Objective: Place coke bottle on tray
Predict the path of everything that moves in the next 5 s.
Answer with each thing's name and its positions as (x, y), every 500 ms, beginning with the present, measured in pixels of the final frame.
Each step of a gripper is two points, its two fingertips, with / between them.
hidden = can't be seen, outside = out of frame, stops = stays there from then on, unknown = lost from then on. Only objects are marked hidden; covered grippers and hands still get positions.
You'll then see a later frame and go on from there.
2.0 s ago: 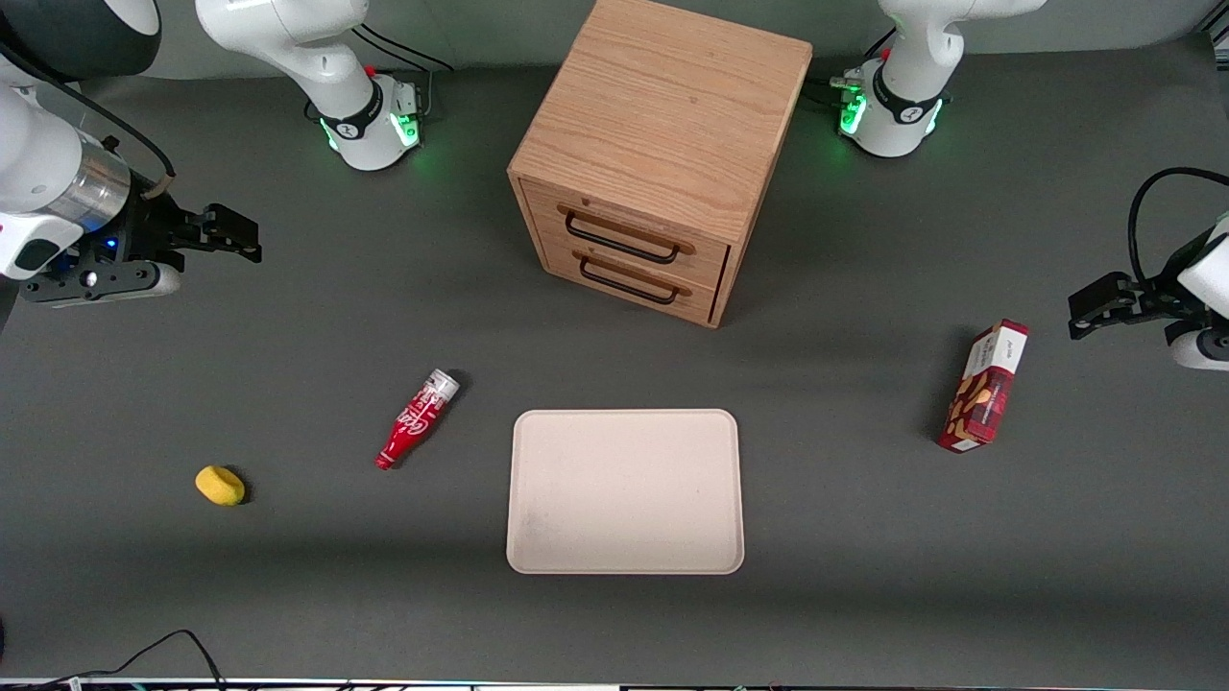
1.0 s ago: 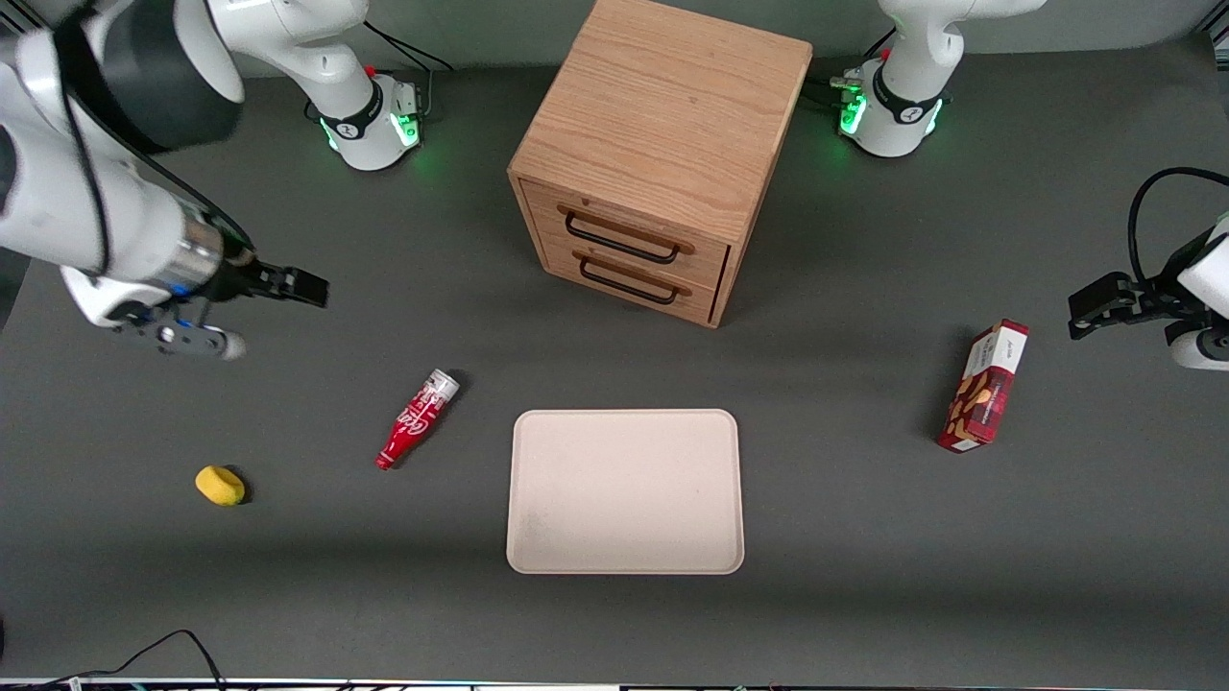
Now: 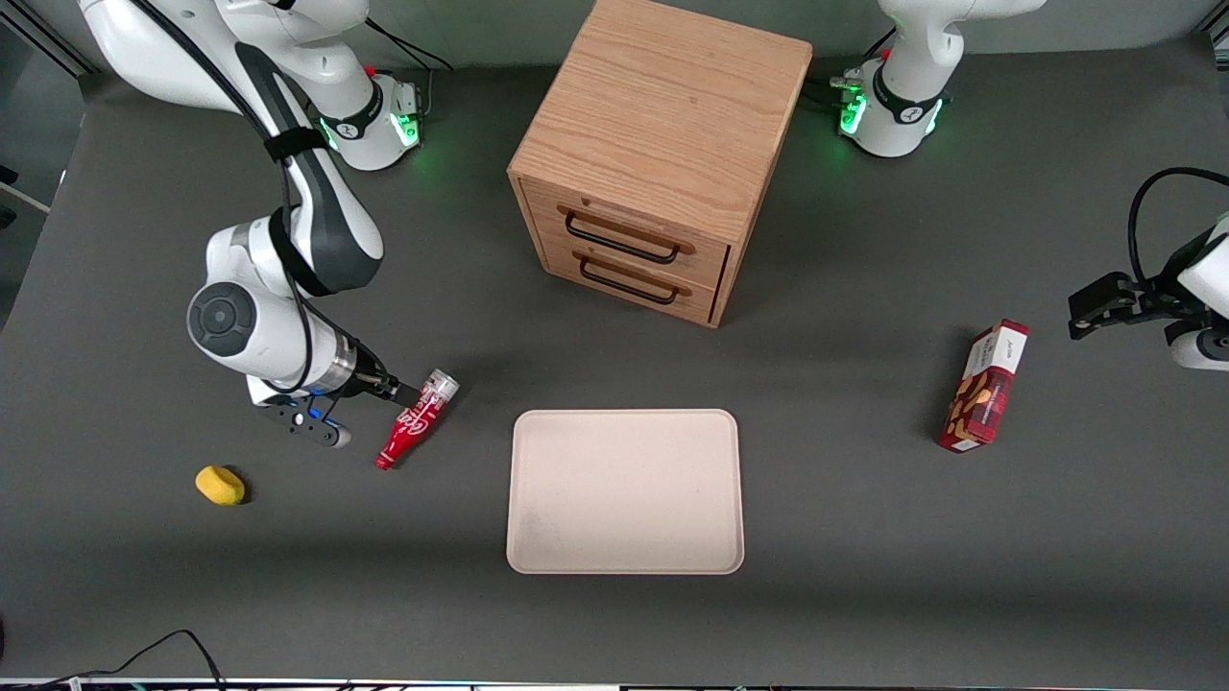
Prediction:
red coke bottle: (419, 417) (419, 417) (419, 417) (418, 417) (407, 407) (382, 384) (357, 361) (310, 335) (334, 357) (419, 404) (505, 452)
gripper: (367, 377)/(414, 399) (385, 394)/(426, 420) (395, 401)/(433, 428) (399, 402)/(434, 426) (407, 408)/(430, 423) (392, 395)/(416, 411) (350, 352)/(378, 368) (297, 321)/(332, 337) (317, 344)/(354, 358) (436, 390)/(472, 399) (520, 450)/(552, 458)

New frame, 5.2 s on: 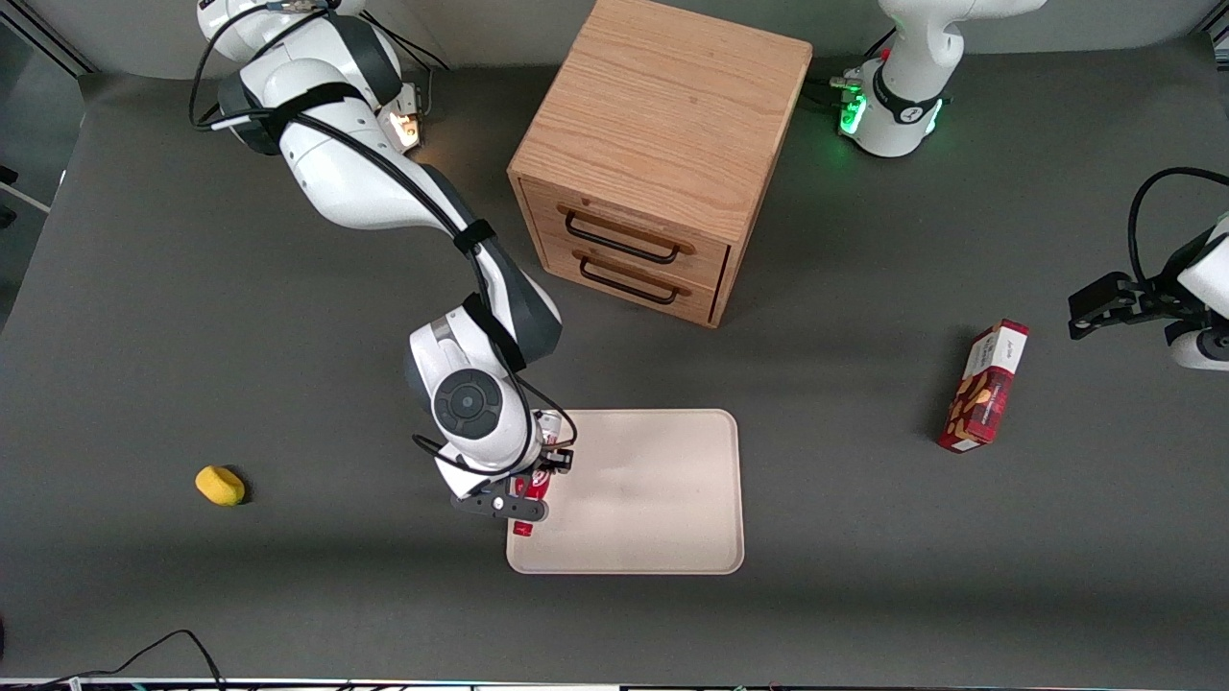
red coke bottle: (538, 470) (537, 479) (535, 488) (531, 489) (542, 489) (551, 489) stops
gripper: (521, 463)/(552, 468) (521, 482)/(552, 483) (520, 484)/(551, 483) (516, 486)/(547, 484) (504, 486)/(557, 484) (504, 487)/(557, 485) (504, 487)/(557, 485) (504, 487)/(557, 485) (495, 484)/(548, 483) (474, 463)/(531, 463) (402, 422)/(464, 422)

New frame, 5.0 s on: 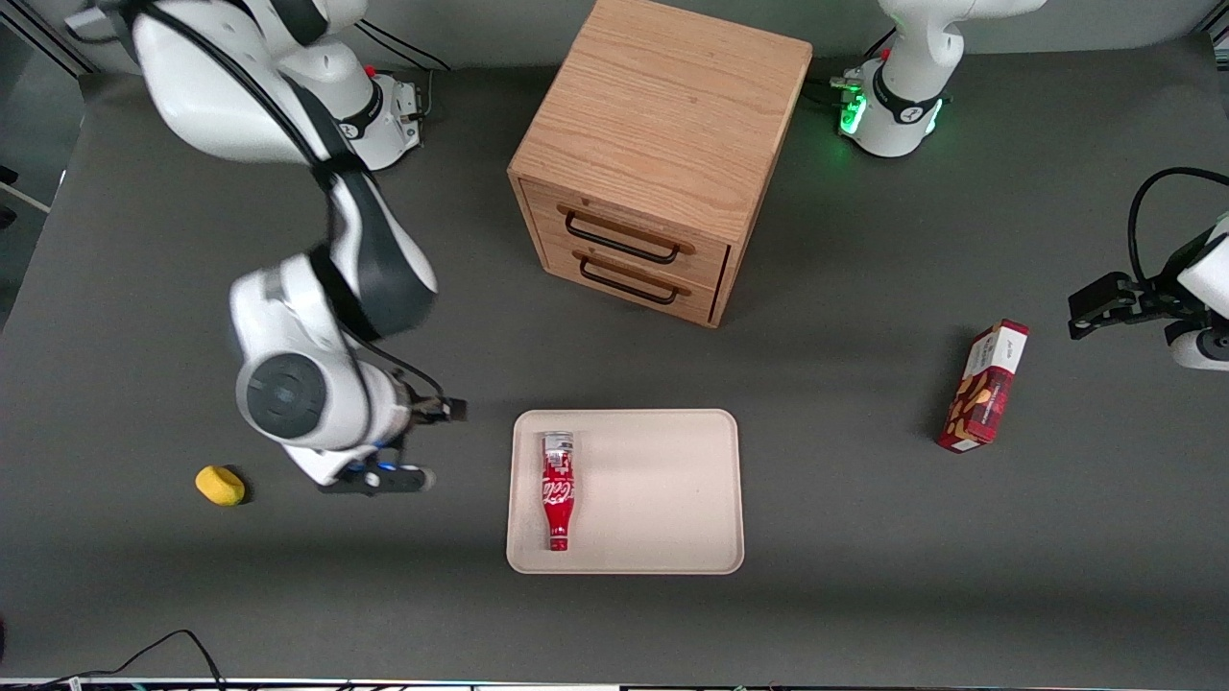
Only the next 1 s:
gripper: (389, 414)/(452, 413) (247, 303)/(318, 302) (174, 245)/(246, 239)

